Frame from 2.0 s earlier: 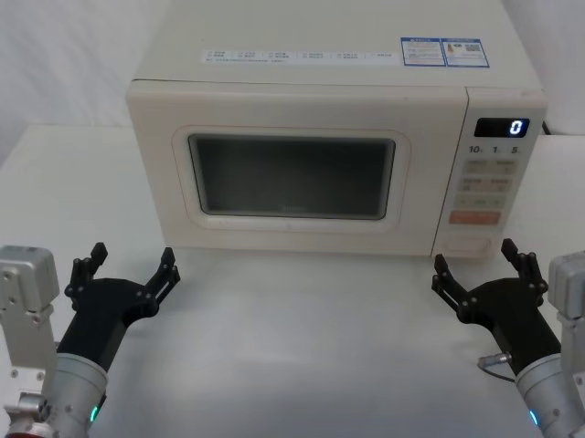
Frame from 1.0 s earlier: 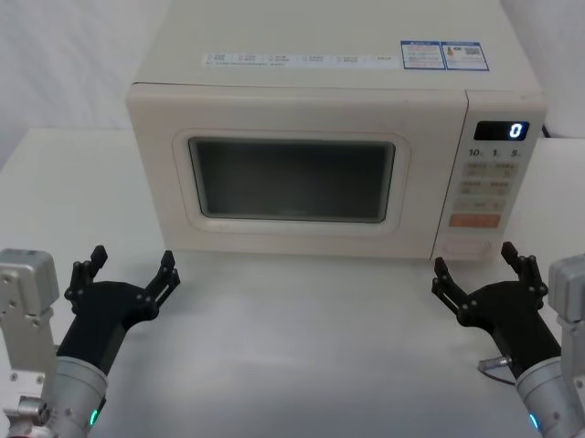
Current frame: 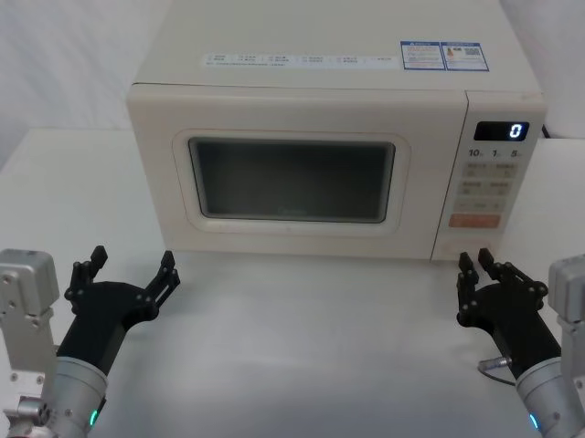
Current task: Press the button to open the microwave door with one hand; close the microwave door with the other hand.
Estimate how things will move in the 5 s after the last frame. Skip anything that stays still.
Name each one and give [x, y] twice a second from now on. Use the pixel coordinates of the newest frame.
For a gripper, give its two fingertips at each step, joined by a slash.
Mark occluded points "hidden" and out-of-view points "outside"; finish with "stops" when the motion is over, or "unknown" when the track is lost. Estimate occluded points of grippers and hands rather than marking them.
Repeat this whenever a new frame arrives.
right gripper: [464, 255]/[484, 251] [468, 253]/[481, 251] [472, 252]/[479, 251] [471, 254]/[478, 253] [467, 258]/[474, 257] [460, 258]/[467, 257] [463, 256]/[471, 255] [462, 252]/[469, 251] [460, 248]/[466, 247] [458, 244]/[465, 243] [457, 241]/[463, 240]

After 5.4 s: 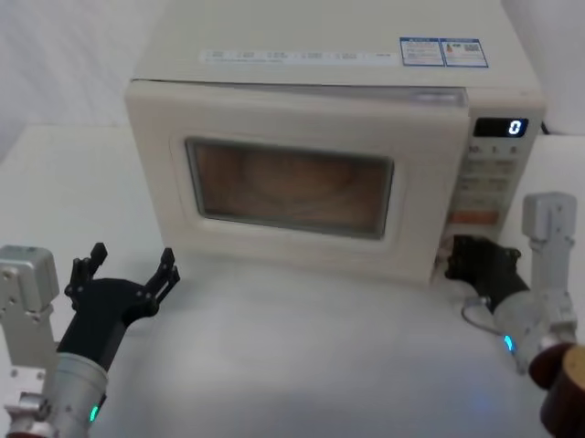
cream microwave door with window: [298, 178] [249, 218] [201, 258] [199, 269] stops
right gripper: [456, 238]/[463, 237] [463, 240]/[470, 239] [469, 241]/[477, 241] [482, 247]/[488, 246] [518, 239]/[525, 238] [555, 224]/[562, 222] [565, 215]/[573, 213] [557, 213]/[578, 210] [546, 214]/[583, 207] [541, 217]/[583, 206] [537, 220]/[583, 205]

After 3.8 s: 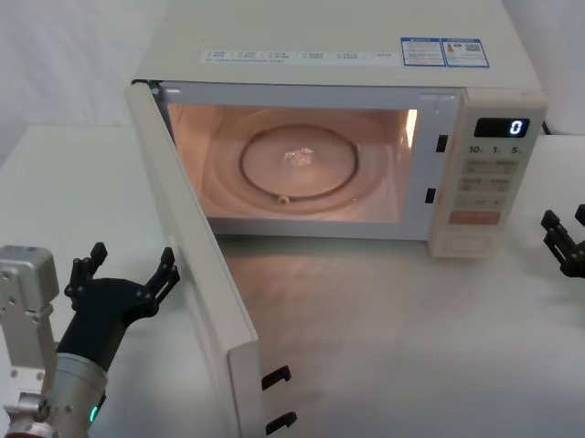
cream microwave door with window: [201, 268] [201, 268] [201, 268] [201, 268] [201, 268] [201, 268] [201, 268] [201, 268] [201, 268] [201, 268] [214, 263]
left gripper: [101, 245]/[168, 250] [101, 247]/[168, 251] [101, 248]/[168, 253] [106, 248]/[163, 252] [113, 249]/[156, 252] [119, 249]/[149, 251] [125, 251]/[142, 252] [128, 250]/[135, 251] [116, 238]/[124, 239] [125, 242]/[132, 247] [176, 245]/[182, 253]
right gripper: [548, 213]/[583, 207] [543, 216]/[583, 206] [538, 219]/[583, 205] stops

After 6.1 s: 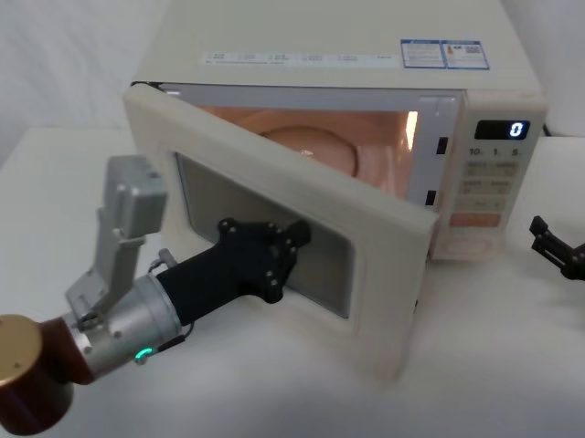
cream microwave door with window: [283, 232] [291, 220] [295, 209] [296, 198] [298, 187] [298, 178] [297, 174] [296, 171] [295, 168] stops
left gripper: [302, 224]/[307, 234] [348, 212]/[354, 221] [384, 187]/[391, 195] [405, 171]/[412, 178] [423, 157]/[430, 164] [431, 141]/[437, 147] [429, 129]/[436, 135] [428, 122]/[434, 127] [427, 116]/[433, 121] [424, 113]/[431, 118] [426, 134]/[432, 138]

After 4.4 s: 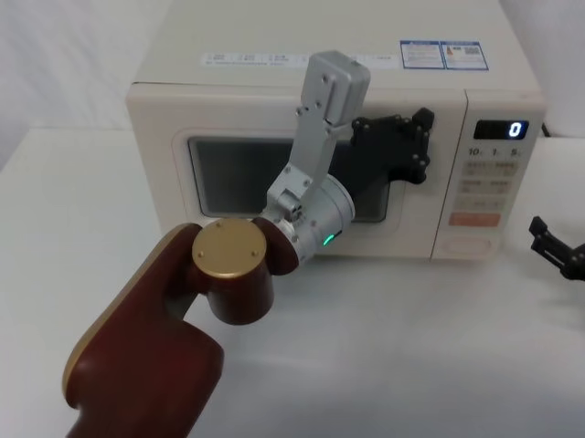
left gripper: [424, 110]/[431, 115] [425, 131]/[432, 135] [364, 171]/[371, 175] [254, 192]/[261, 194] [138, 198]/[145, 200] [98, 225]/[105, 226] [82, 236]/[90, 237] [99, 245]/[106, 245] [96, 244]/[112, 244] [82, 241]/[126, 241] [72, 242]/[136, 242]

